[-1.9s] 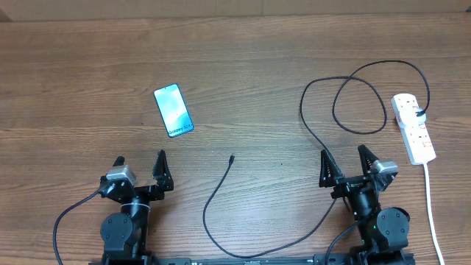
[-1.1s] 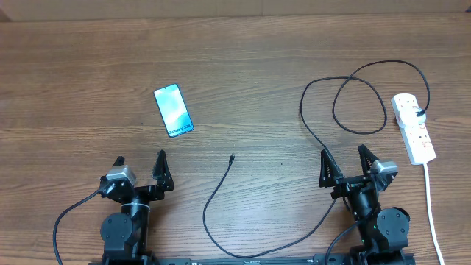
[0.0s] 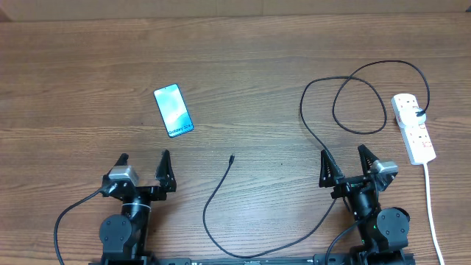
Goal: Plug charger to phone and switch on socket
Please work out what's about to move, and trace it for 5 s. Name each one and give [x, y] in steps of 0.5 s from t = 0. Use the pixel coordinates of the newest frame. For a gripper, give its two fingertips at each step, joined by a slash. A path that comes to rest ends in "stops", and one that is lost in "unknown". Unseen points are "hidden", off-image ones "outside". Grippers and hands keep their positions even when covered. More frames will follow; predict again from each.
blue-screen smartphone: [174, 110] [174, 110] [174, 110] [174, 110] [174, 110] [174, 110] [174, 110] [174, 110] [174, 110] [175, 113] [182, 121]
robot's left gripper: [129, 154]/[165, 152] [114, 154]/[158, 158] [127, 134]/[171, 142] [142, 141]/[181, 145] [165, 141]/[165, 141] [169, 151]/[169, 151] [141, 143]/[170, 134] [137, 116]/[174, 107] [151, 113]/[183, 104] [163, 116]/[193, 108] [171, 130]/[196, 125]

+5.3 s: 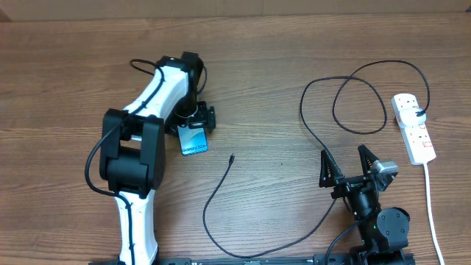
robot's left gripper: [177, 135]/[209, 131] [178, 133]/[210, 128] [178, 133]/[209, 127] [180, 128]/[211, 122] [181, 119]/[212, 113] [181, 119]/[212, 113] [181, 119]/[212, 113] [183, 111]/[213, 105] [180, 128]/[212, 125] [184, 123]/[213, 122] [187, 127]/[209, 125]
robot's right gripper: [326, 151]/[360, 147] [325, 151]/[360, 147] [323, 152]/[357, 146] [316, 156]/[348, 145] [324, 136]/[359, 127] [305, 93]/[338, 92] [288, 112]/[304, 117] [260, 123]/[292, 130] [254, 129]/[286, 135] [249, 133]/[280, 138] [237, 133]/[264, 139]

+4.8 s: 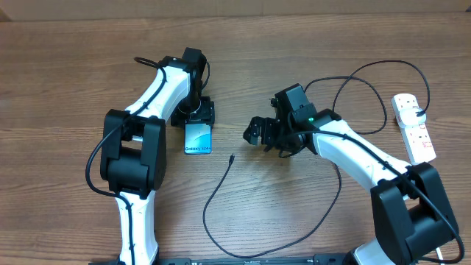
blue-screen smartphone: [198, 129] [199, 130] [200, 132] [199, 135] [200, 134] [204, 133] [207, 132] [208, 133] [204, 135] [196, 138] [195, 139]
robot's left gripper: [187, 127]/[209, 125] [184, 127]/[212, 126] [189, 129]/[211, 128] [188, 133]/[209, 131] [190, 136]/[209, 132] [191, 132]/[219, 126] [191, 130]/[222, 129] [193, 129]/[219, 132] [189, 135]/[213, 137] [185, 137]/[208, 134] [184, 137]/[214, 133]
robot's right gripper: [245, 135]/[274, 141] [223, 129]/[246, 135] [215, 136]/[239, 140] [208, 136]/[233, 140] [198, 136]/[216, 140] [199, 137]/[222, 145] [203, 146]/[226, 152] [203, 146]/[226, 153] [201, 142]/[225, 148] [190, 137]/[211, 144] [191, 144]/[201, 147]

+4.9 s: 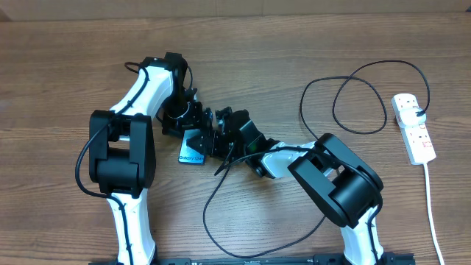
blue-screen smartphone: [195, 138] [195, 139] [200, 127] [208, 111] [209, 108] [210, 105] [211, 101] [215, 101] [216, 104] [204, 110] [191, 116]
robot's left gripper: [184, 137]/[211, 133] [184, 137]/[214, 133] [196, 128]/[220, 121] [214, 98]/[222, 92] [221, 93]/[223, 90] [221, 95]/[223, 91] [223, 95]/[224, 92] [226, 96]/[227, 95] [230, 98]/[230, 98] [209, 109]/[209, 109] [194, 116]/[194, 116]
robot's right gripper: [191, 143]/[201, 147] [194, 146]/[200, 148] [204, 135]/[204, 135] [212, 123]/[212, 123] [212, 123]/[212, 123] [215, 118]/[215, 118] [216, 113]/[216, 113] [219, 112]/[219, 112] [224, 111]/[223, 116] [225, 107]/[225, 118] [226, 116]/[234, 132]

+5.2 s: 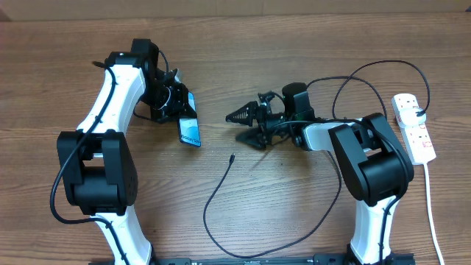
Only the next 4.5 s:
blue-screen smartphone: [188, 117] [183, 118] [181, 118] [176, 117] [174, 117] stops
robot's left gripper: [193, 117]/[193, 117] [189, 118]/[189, 117] [187, 117]/[188, 117] [179, 117]/[179, 117] [177, 118]/[177, 118] stops
robot's right gripper: [228, 120]/[237, 137] [260, 128]/[286, 146] [274, 133]/[290, 140] [247, 156]/[262, 161] [232, 164]/[246, 168] [237, 164]/[242, 165] [241, 162]/[256, 167] [243, 162]/[253, 167] [242, 162]/[249, 166] [247, 163]/[248, 163]

